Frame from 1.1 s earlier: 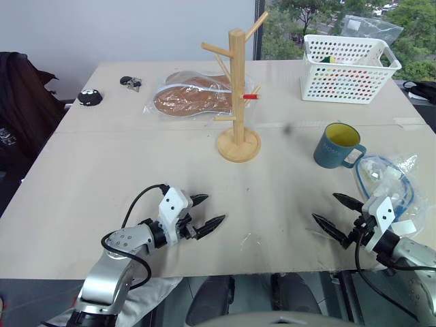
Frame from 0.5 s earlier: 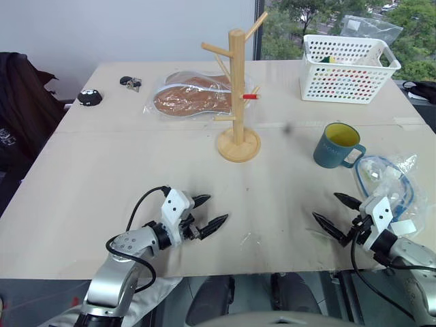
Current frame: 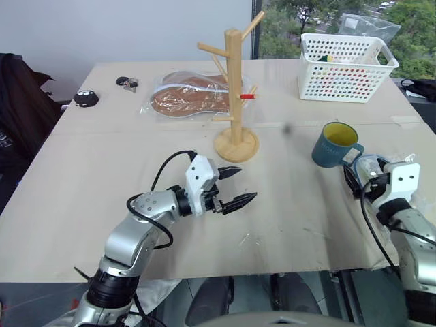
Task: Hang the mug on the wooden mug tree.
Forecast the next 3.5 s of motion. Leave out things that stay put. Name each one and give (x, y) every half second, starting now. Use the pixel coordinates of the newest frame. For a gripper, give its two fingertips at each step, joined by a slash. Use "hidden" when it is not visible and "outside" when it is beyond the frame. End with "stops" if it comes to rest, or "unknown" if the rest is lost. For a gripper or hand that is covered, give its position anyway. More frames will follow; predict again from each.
teal mug with yellow interior: (336, 145) (329, 148) (323, 153) (303, 145) (274, 117) (259, 118) (249, 118) (248, 118)
left gripper: (242, 169)/(258, 193) (246, 165)/(263, 189) (245, 160)/(263, 183) (232, 148)/(253, 168) (202, 132)/(228, 149) (188, 122)/(214, 139) stops
right gripper: (343, 164)/(377, 158) (340, 159)/(363, 153) (336, 154)/(348, 149) (318, 133)/(321, 127) (285, 97)/(287, 91) (267, 94)/(269, 89) (255, 94)/(258, 88) (246, 100)/(257, 86)

